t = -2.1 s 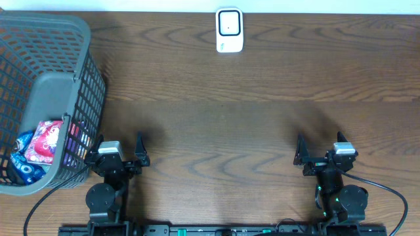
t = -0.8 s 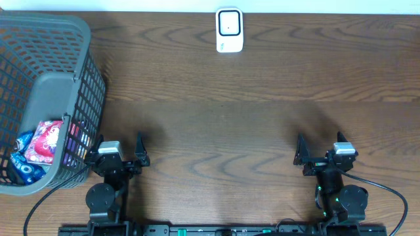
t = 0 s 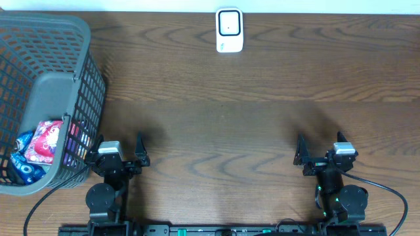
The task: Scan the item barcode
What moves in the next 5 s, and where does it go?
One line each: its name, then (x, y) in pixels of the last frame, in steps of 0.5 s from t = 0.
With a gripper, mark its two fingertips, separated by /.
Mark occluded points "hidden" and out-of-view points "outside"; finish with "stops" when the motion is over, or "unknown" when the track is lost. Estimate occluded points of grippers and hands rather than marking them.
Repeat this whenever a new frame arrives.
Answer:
robot's left gripper: (103, 137)/(137, 133) (113, 135)/(145, 133) (125, 123)/(158, 144) (102, 106)/(138, 106) (43, 63)/(90, 52) outside/(23, 61) (5, 131)/(24, 98) (33, 149)/(53, 123) (47, 153)/(65, 130) (56, 144)/(56, 143) (34, 107)/(35, 105)

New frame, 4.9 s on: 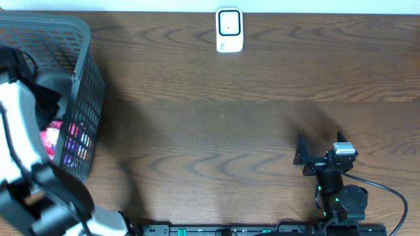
robot's left gripper: (49, 120)/(50, 119) (25, 126)/(38, 97) (51, 151)/(68, 129) (59, 144)/(60, 143) (60, 138)/(60, 137) (38, 114)/(38, 113) (29, 100)/(30, 99) (23, 72)/(24, 71) (9, 119)/(24, 86) (15, 163)/(23, 133) (29, 166)/(39, 140)

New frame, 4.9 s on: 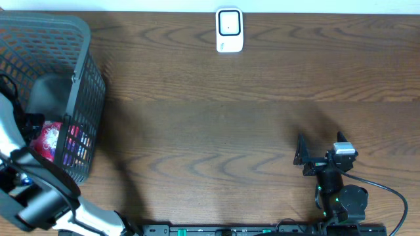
red and purple packet: (52, 144) (52, 144) (54, 142) (30, 81) (134, 58) (197, 84) (202, 91) (207, 98) (207, 98) (206, 96) (215, 96)
robot's left gripper: (27, 165)/(37, 139) (35, 165)/(46, 140) (47, 149)/(48, 146) (6, 94)/(7, 89) (103, 60)/(107, 58) (186, 82)/(190, 81) (187, 88)/(191, 87) (186, 90)/(190, 88) (186, 90)/(190, 88) (186, 87)/(190, 86) (198, 88)/(202, 87)

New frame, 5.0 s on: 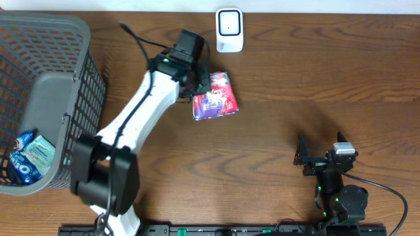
red and purple packet: (215, 96) (220, 103) stops
small orange and white pack: hidden hidden hidden (80, 147) (80, 147) (80, 147) (80, 147) (79, 148) (57, 121) (48, 76) (162, 65)
robot's left gripper: (198, 88)/(202, 87) (204, 92)/(229, 93) (92, 46)/(121, 32) (28, 117)/(41, 86) (54, 143)/(68, 116) (62, 155)/(78, 129) (70, 164)/(86, 139) (80, 151)/(81, 149) (63, 121)/(64, 118) (28, 79)/(30, 75) (167, 66)/(171, 66)

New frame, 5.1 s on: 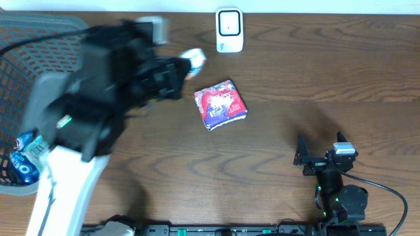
red and purple packet: (220, 105) (220, 105) (220, 105) (220, 105) (220, 105) (220, 105) (227, 104) (236, 104) stops
small orange and white pack: (190, 64) (266, 75) (293, 102) (290, 111) (282, 112) stops
robot's left gripper: (188, 64)/(192, 64) (261, 75)/(267, 76) (256, 81)/(277, 84) (200, 104)/(218, 103) (189, 106)/(214, 102) (190, 111)/(214, 106) (209, 105)/(220, 105) (218, 96)/(235, 98) (197, 70)/(218, 69) (29, 75)/(53, 49) (25, 127)/(39, 100)

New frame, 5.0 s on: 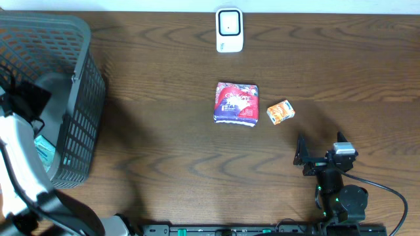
teal packet: (41, 155) (41, 155) hidden hidden (54, 60) (137, 79) (198, 98) stops
robot's left gripper: (25, 127)/(39, 100) (25, 160)/(39, 136) (41, 163)/(47, 153) (42, 139)/(43, 136) (70, 42)/(71, 40) (191, 66)/(193, 66) (190, 94)/(202, 94) (189, 81)/(208, 80) (30, 67)/(59, 44) (0, 151)/(21, 127) (17, 156)/(36, 134)

